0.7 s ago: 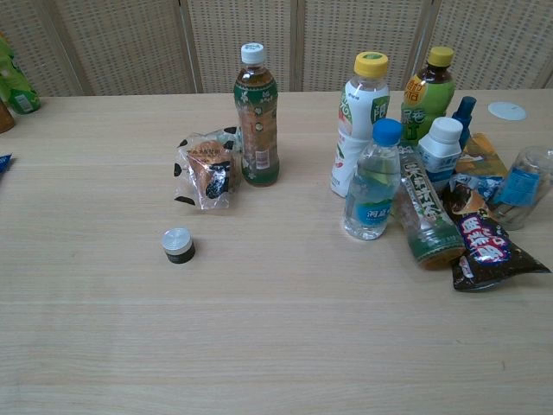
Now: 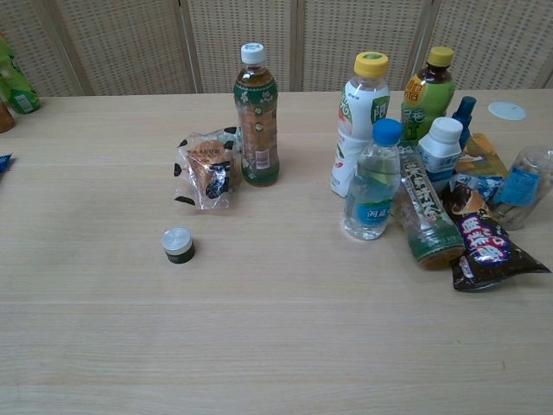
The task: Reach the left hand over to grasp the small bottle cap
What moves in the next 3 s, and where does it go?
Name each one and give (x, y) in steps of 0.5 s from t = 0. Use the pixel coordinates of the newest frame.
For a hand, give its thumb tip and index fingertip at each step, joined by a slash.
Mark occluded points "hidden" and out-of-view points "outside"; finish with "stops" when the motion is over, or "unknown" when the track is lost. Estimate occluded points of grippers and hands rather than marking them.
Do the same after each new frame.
small black jar with silver cap: (178, 246) (178, 246) (178, 246) (178, 246) (178, 246) (179, 241) (180, 233)
left robot hand: outside (114, 211)/(148, 161) (158, 246)/(189, 205) (171, 262)/(196, 228) (175, 262)/(192, 235) (173, 256)/(188, 229) (175, 247)/(188, 220)

